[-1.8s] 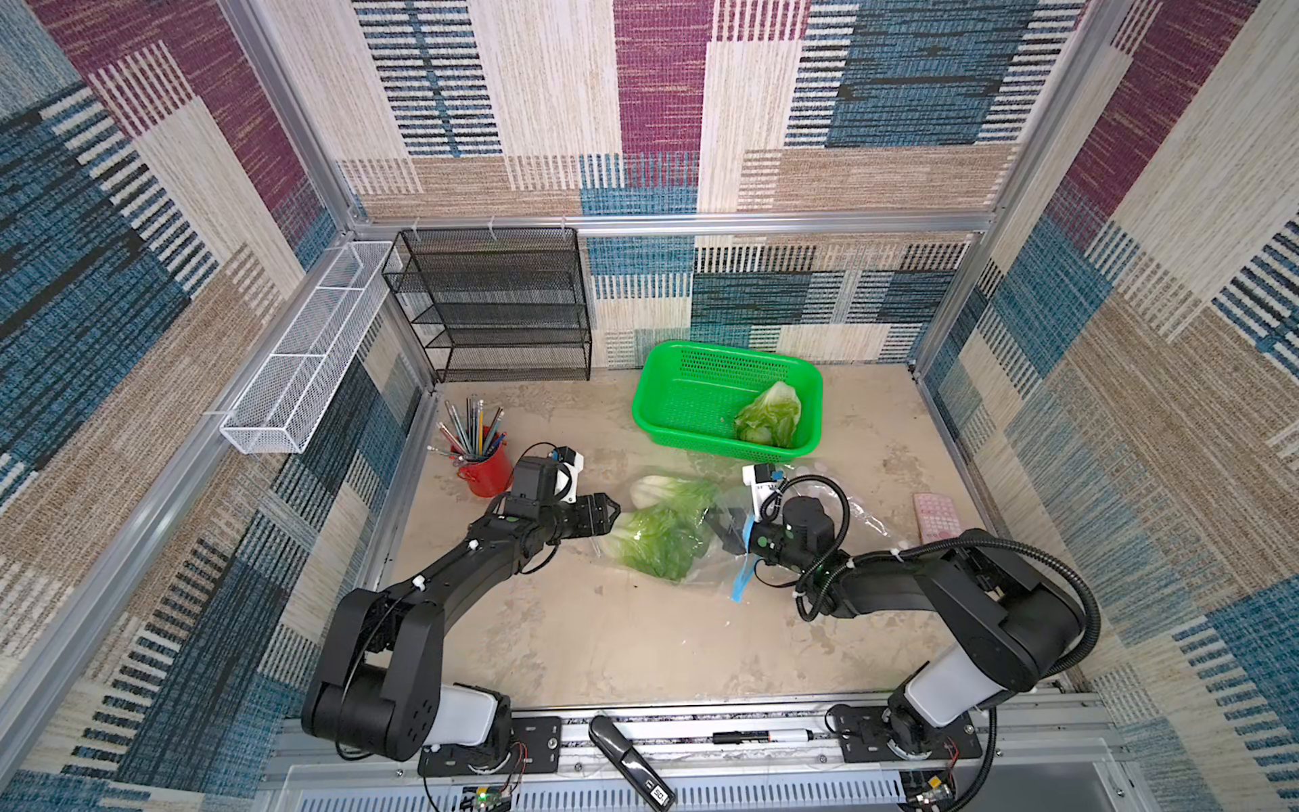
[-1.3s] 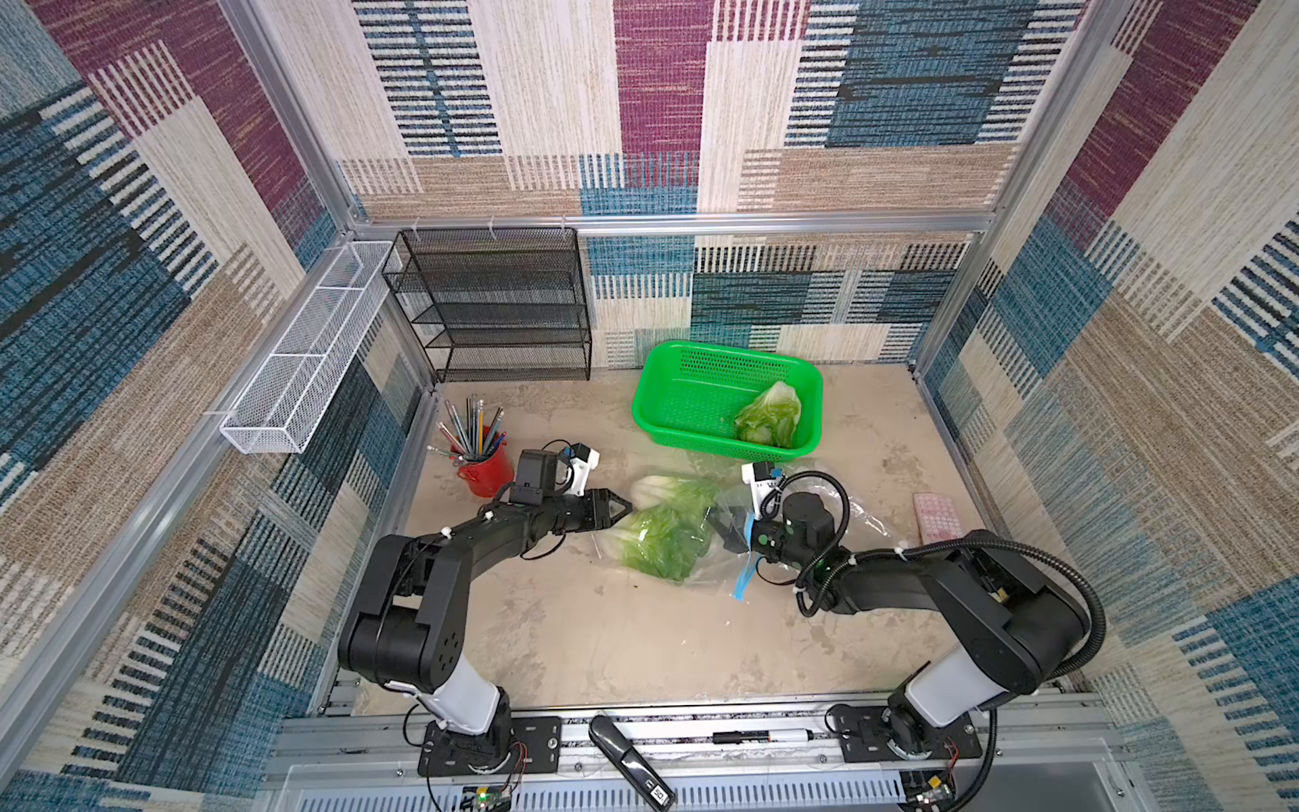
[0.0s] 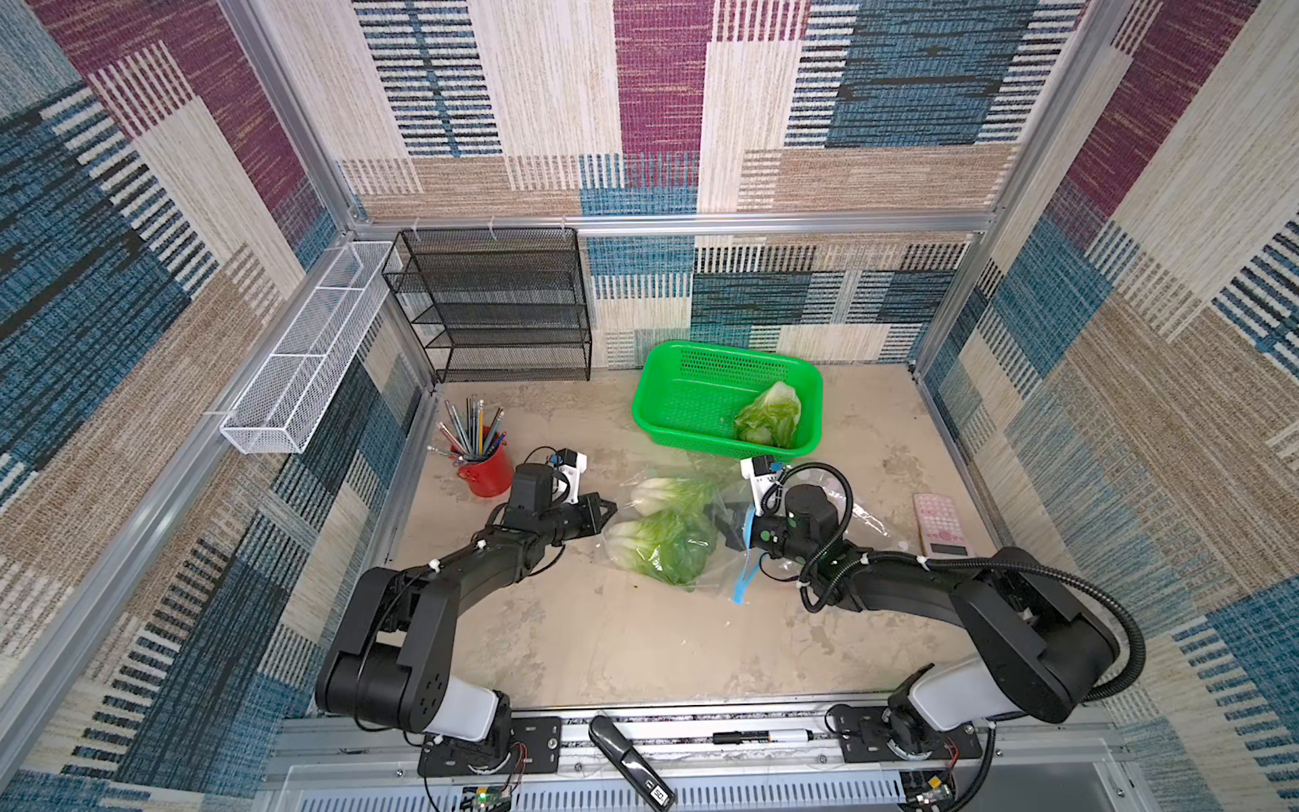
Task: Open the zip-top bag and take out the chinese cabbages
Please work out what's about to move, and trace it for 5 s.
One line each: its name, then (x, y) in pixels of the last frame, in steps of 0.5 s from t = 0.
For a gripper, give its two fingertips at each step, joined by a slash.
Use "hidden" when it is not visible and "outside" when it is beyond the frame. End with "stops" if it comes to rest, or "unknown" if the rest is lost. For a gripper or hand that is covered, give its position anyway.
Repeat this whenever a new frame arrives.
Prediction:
clear zip-top bag with blue seal: (678, 528) (672, 530) (667, 529) (662, 526) (655, 522) (650, 513) stops
chinese cabbage: (676, 497) (686, 503) (700, 510) (709, 515) (730, 519) (756, 492) (764, 441) (750, 421) (731, 408) (717, 400) (717, 404)
chinese cabbage: (662, 544) (652, 544) (643, 543) (636, 542) (634, 537) (631, 527) stops
robot's left gripper: (616, 508)/(617, 508) (599, 507)/(600, 507) (585, 508)/(586, 508) (577, 509)/(579, 508) (573, 509)/(574, 509) stops
robot's right gripper: (705, 509)/(706, 508) (712, 511)/(713, 511) (719, 510)/(720, 510) (731, 512)/(732, 512) (746, 509)/(747, 509) (771, 473)/(772, 472) (777, 425)/(778, 425) (733, 358)/(734, 358) (726, 371)/(728, 372) (719, 398)/(727, 399) (717, 382)/(753, 383)

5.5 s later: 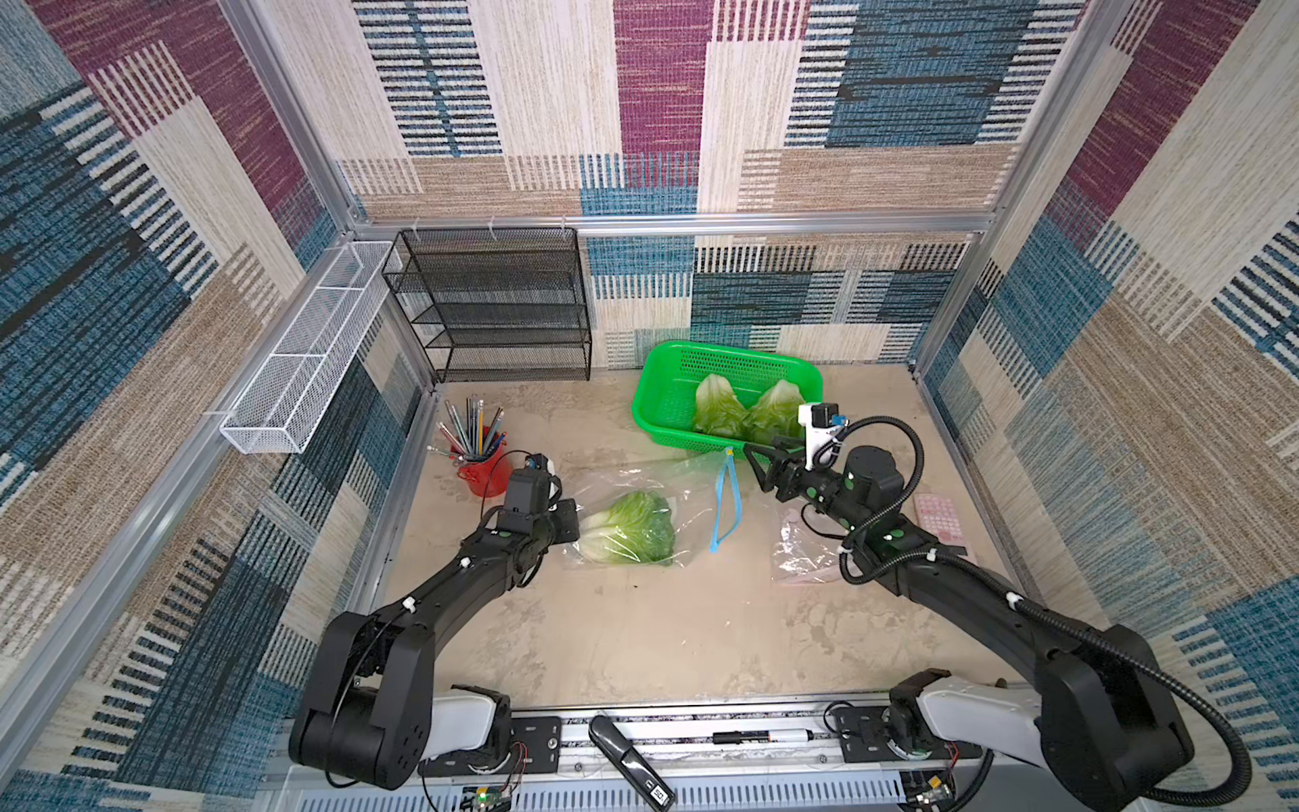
robot's right gripper: (745, 447)/(771, 439) (735, 504)/(750, 498) (721, 512)/(733, 506) (702, 513)/(713, 508) (706, 517)/(716, 513) (706, 501)/(721, 497) (696, 509)/(713, 503) (694, 527)/(702, 520) (683, 526)/(691, 520) (665, 533)/(674, 528) (654, 532)/(661, 528)

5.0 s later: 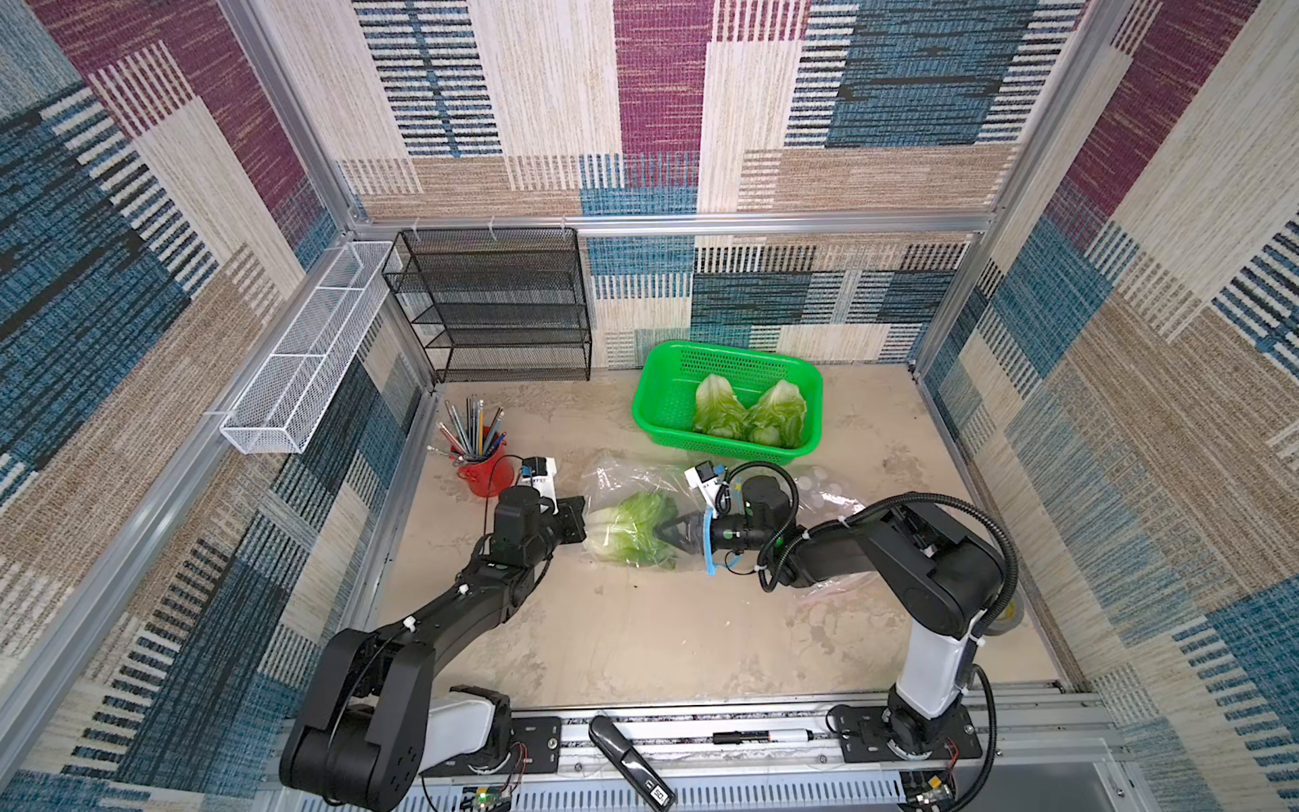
clear zip-top bag with blue seal: (645, 514) (640, 514) (635, 514) (631, 514) (628, 511) (624, 508) (614, 487) (618, 496) (626, 504) (634, 511) (636, 509)
chinese cabbage: (635, 528) (643, 523) (651, 519) (662, 514) (690, 509) (717, 501) (729, 444) (741, 409) (722, 382) (693, 374) (685, 393)
robot's left gripper: (583, 501)/(584, 500) (578, 500)/(579, 500) (565, 507)/(566, 506) (554, 510)/(556, 510) (546, 512)/(548, 512) (538, 511)/(539, 510) (531, 511)/(533, 510) (530, 508)/(532, 508) (543, 509)/(545, 509) (552, 506)/(554, 506) (556, 502)/(558, 502)
robot's right gripper: (654, 532)/(661, 528) (656, 528)/(659, 527) (664, 522)/(666, 522) (675, 516)/(676, 516) (702, 512)/(703, 512) (728, 503)/(729, 503) (751, 449)/(752, 448) (750, 415)/(752, 414) (723, 359)/(725, 360) (688, 363)/(689, 364) (674, 374)/(686, 383)

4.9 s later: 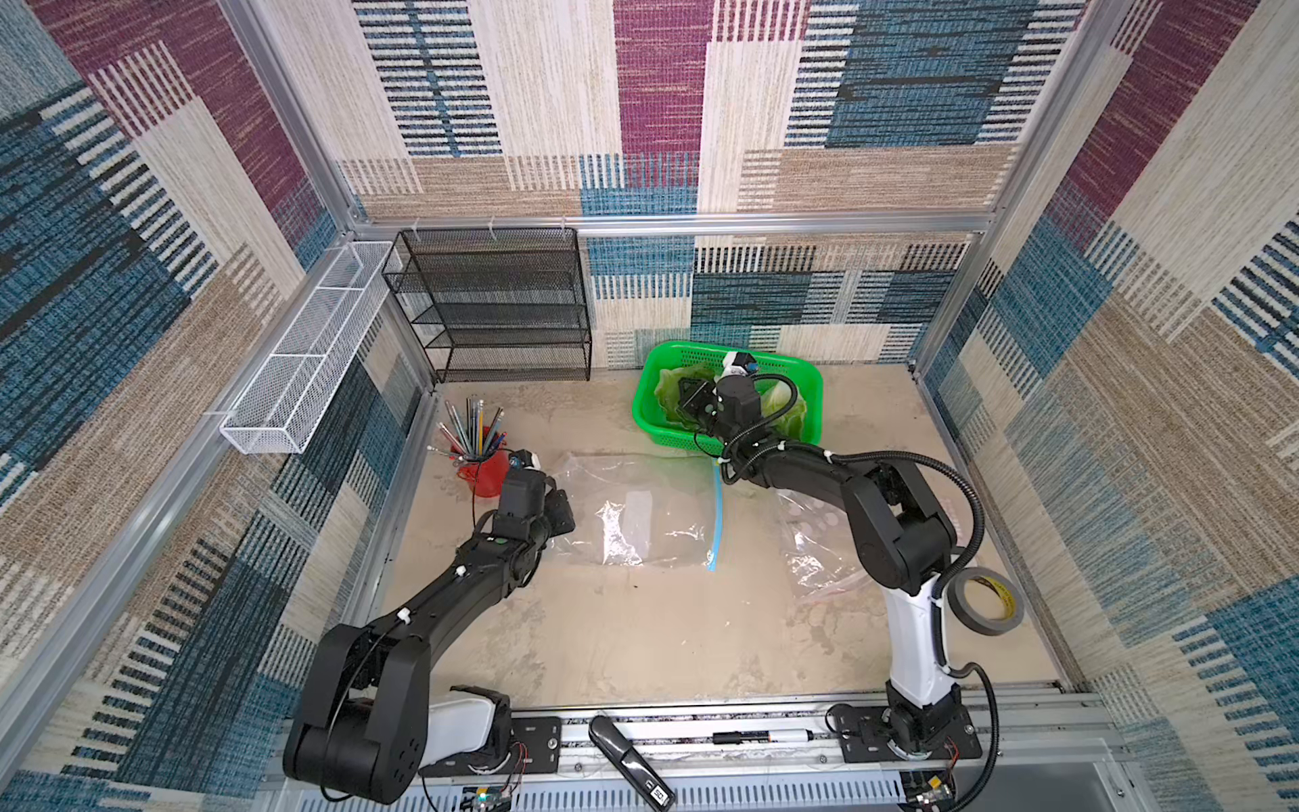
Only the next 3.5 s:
robot's left gripper: (556, 503)/(558, 502) (546, 494)/(553, 492) (511, 496)/(550, 482) (478, 509)/(531, 493) (463, 513)/(518, 503) (472, 488)/(521, 481) (481, 491)/(532, 485) (484, 490)/(535, 486)
robot's right gripper: (681, 378)/(685, 382) (667, 363)/(691, 382) (724, 369)/(766, 380) (808, 448)/(864, 443) (833, 471)/(887, 468) stops

